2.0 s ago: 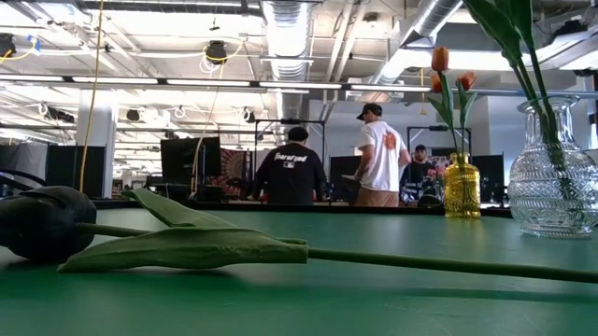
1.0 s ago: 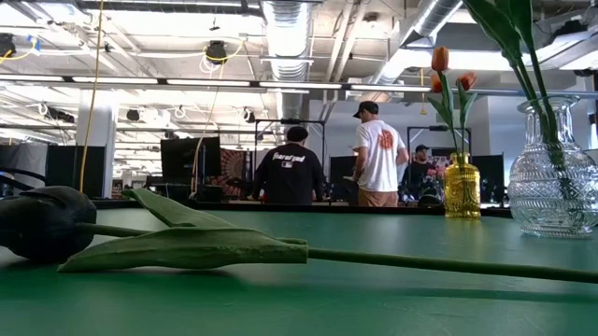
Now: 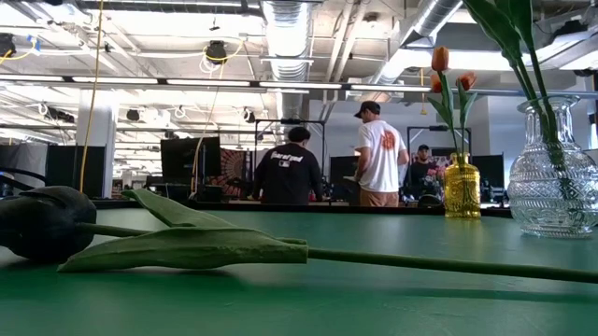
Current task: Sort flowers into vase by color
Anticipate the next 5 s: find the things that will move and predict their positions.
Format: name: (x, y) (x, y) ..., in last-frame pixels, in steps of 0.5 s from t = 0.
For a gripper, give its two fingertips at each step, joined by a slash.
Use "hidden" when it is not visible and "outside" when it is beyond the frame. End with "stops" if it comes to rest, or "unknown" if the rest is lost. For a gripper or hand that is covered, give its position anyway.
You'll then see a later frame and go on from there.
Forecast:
robot's left gripper: outside outside outside outside outside outside (3, 8)/outside outside outside outside outside
robot's right gripper: outside outside outside outside outside outside outside outside outside outside (502, 118)/(432, 167)

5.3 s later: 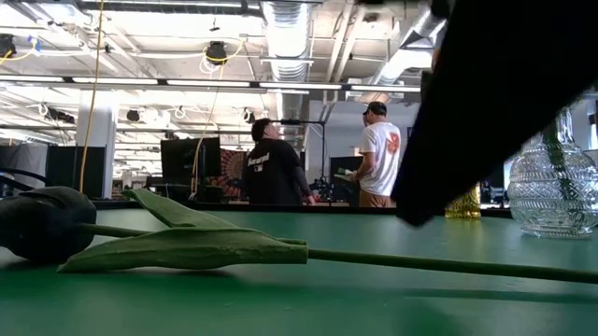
black tulip with green stem: (185, 239) (223, 238) (254, 237) hidden hidden hidden hidden hidden hidden hidden hidden
robot's right gripper: (433, 254)/(425, 245) (433, 324)/(438, 296) (459, 295)/(459, 294) outside outside outside outside outside outside outside outside

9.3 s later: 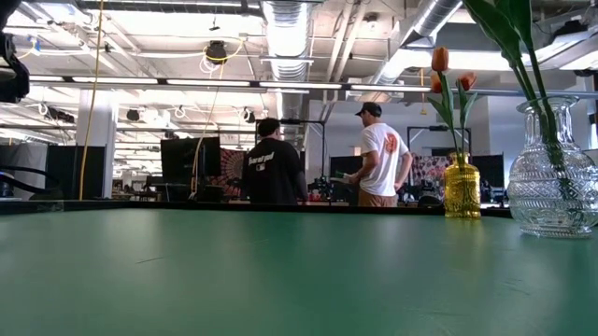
robot's left gripper: outside outside outside outside outside outside outside (128, 3)/(128, 3) (147, 25)/(147, 25) (153, 48)/(153, 48) (158, 77)/(158, 77)
robot's right gripper: outside outside outside outside (433, 4)/(436, 25) (436, 47)/(437, 50) (432, 67)/(432, 67) (443, 79)/(443, 80) (444, 93)/(444, 93) (444, 95)/(444, 96) (448, 116)/(448, 117)

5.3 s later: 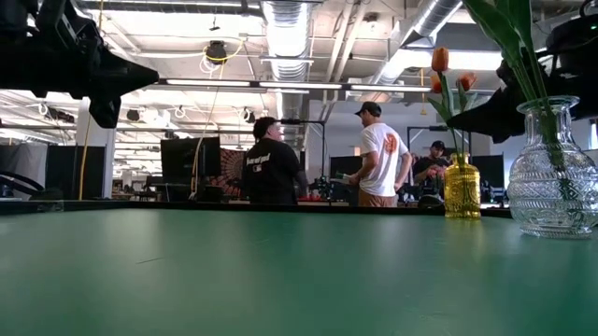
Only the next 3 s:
robot's right gripper: (446, 125)/(445, 125) (452, 150)/(452, 152) stops

